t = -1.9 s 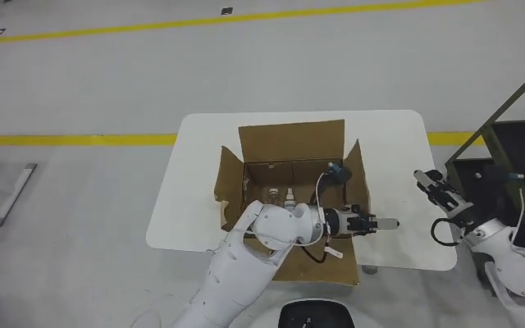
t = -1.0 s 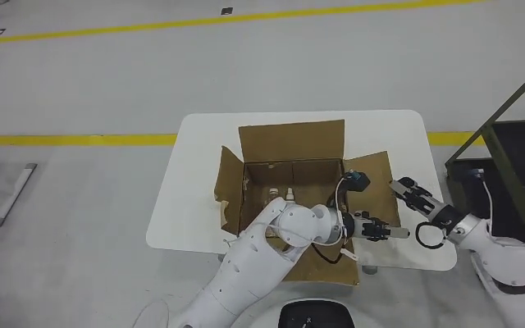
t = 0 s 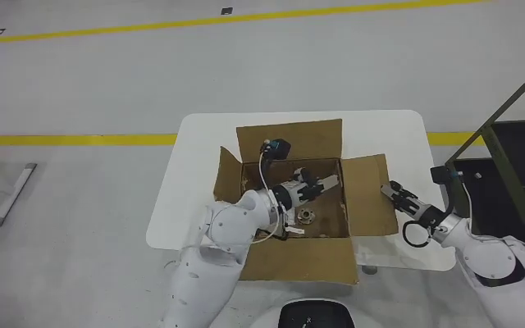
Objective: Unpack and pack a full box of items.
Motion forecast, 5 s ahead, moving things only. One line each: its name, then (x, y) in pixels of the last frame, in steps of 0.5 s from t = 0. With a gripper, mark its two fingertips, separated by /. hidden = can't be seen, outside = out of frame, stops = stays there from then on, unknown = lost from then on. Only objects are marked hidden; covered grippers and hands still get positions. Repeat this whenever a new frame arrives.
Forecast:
brown cardboard box: (293, 198) (291, 200) (301, 198) stops
clear plastic bottle: hidden (269, 214) (279, 213) (281, 213) (281, 213) hidden hidden hidden hidden hidden hidden
white spray bottle: (289, 209) (286, 210) (297, 209) stops
robot's left gripper: (307, 177)/(340, 180) (271, 188)/(272, 188) (247, 185)/(248, 185) (243, 189)/(244, 189) (245, 183)/(256, 187) (274, 176)/(320, 206) (282, 182)/(328, 212) (283, 181)/(327, 205) (274, 196)/(318, 208) (276, 195)/(319, 207) (261, 198)/(302, 206)
robot's right gripper: (379, 186)/(380, 186) (378, 189)/(378, 189) (391, 185)/(391, 185) (393, 189)/(393, 189) (393, 189)/(393, 189) (406, 177)/(430, 178) (417, 172)/(451, 161) (422, 164)/(423, 164) (426, 167)/(426, 167) (419, 166)/(419, 166) (419, 169)/(419, 169)

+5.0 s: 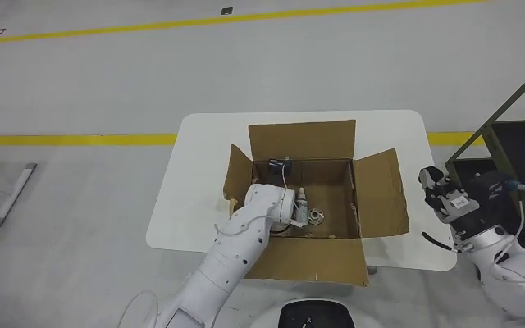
brown cardboard box: (304, 199) (304, 199) (304, 199) (304, 199) (303, 199) (304, 199) (317, 193) (331, 184) stops
clear plastic bottle: hidden hidden hidden hidden (281, 213) (285, 205) (284, 178) (274, 150) (226, 139) (202, 182) (219, 207)
white spray bottle: (301, 209) (301, 209) (301, 209) (301, 209) (301, 209) (302, 208) (307, 204) (323, 197) stops
round metal flange: (316, 216) (316, 216) (316, 216) (316, 216) (316, 216) (316, 216) (324, 212) (337, 205) stops
robot's left gripper: (261, 198)/(302, 206) (259, 201)/(298, 211) (263, 205)/(290, 212) (263, 206)/(287, 213) (272, 198)/(294, 204) (276, 191)/(300, 199) (274, 172)/(300, 178) (264, 145)/(292, 149) (212, 129)/(242, 129) (189, 171)/(215, 174) (211, 204)/(235, 207)
robot's right gripper: (419, 169)/(419, 169) (420, 171)/(421, 171) (424, 170)/(424, 170) (423, 169)/(423, 169) (403, 180)/(415, 178) (386, 189)/(386, 189) (404, 173)/(404, 173) (419, 168)/(419, 168) (416, 166)/(428, 169) (419, 167)/(443, 170) (419, 171)/(442, 174)

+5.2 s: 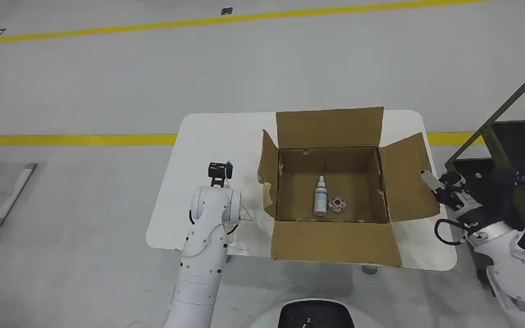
clear plastic bottle: (226, 216) (231, 223) (236, 227) stops
robot's left gripper: (212, 205)/(236, 207) (218, 211)/(241, 215) (216, 212)/(239, 215) (208, 204)/(250, 210) (203, 197)/(246, 202) stops
robot's right gripper: (420, 173)/(444, 176) (422, 175)/(451, 172) (422, 180)/(451, 176) (413, 173)/(441, 160) (340, 179)/(353, 173) (341, 177)/(341, 176) (334, 159)/(335, 159) (322, 180)/(323, 180) (321, 184)/(322, 184) (307, 189)/(334, 186) (302, 193)/(330, 189)

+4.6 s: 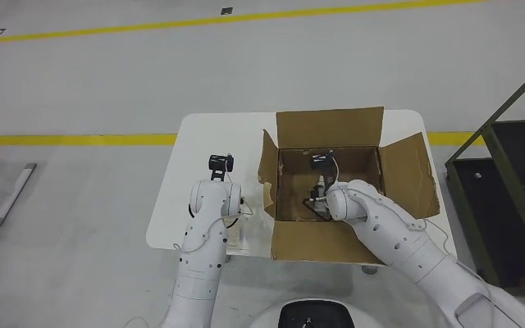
white spray bottle: (321, 197) (320, 197) (318, 198) (315, 197) (336, 179) (374, 151) (414, 129) (478, 122) (455, 188) (425, 219) (414, 224)
robot's right gripper: (304, 191)/(337, 187) (301, 191)/(329, 188) (298, 194)/(324, 191) (306, 195)/(316, 194) (302, 177)/(310, 177) (352, 125)/(361, 126) (394, 118)/(399, 121) (491, 93)/(498, 97) (450, 181)/(461, 182) (410, 206)/(420, 206) (403, 210)/(414, 209)

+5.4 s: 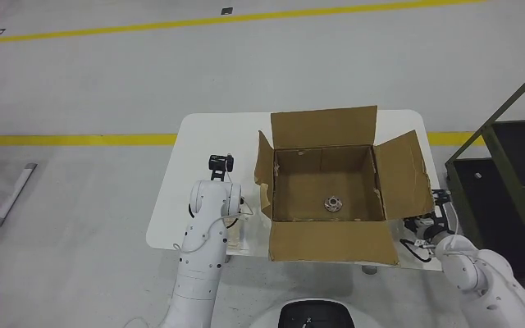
robot's right gripper: (397, 211)/(419, 210) (453, 155)/(478, 160) (383, 131)/(384, 131) (349, 171)/(349, 171) (331, 171)/(331, 171) (323, 176)/(324, 175) (329, 187)/(330, 186) (325, 198)/(344, 192) (322, 203)/(347, 196) (324, 204)/(343, 197) (324, 206)/(340, 200)

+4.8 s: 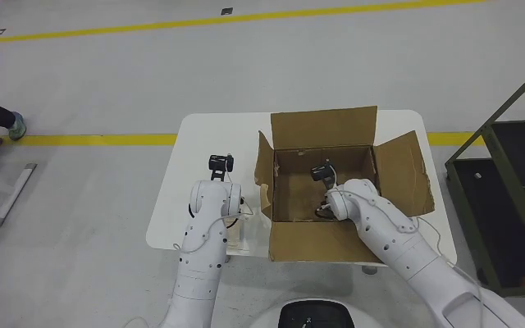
round metal flange: hidden hidden (328, 168) (315, 182) (299, 199) (290, 210) stops
robot's right gripper: (323, 205)/(342, 199) (323, 197)/(337, 193) (321, 168)/(335, 168) (338, 162)/(338, 162) (326, 179)/(327, 179) (329, 185)/(330, 185) (331, 174)/(332, 174) (322, 182)/(323, 182) (322, 182)/(323, 182) (322, 182)/(323, 182) (312, 182)/(327, 178)

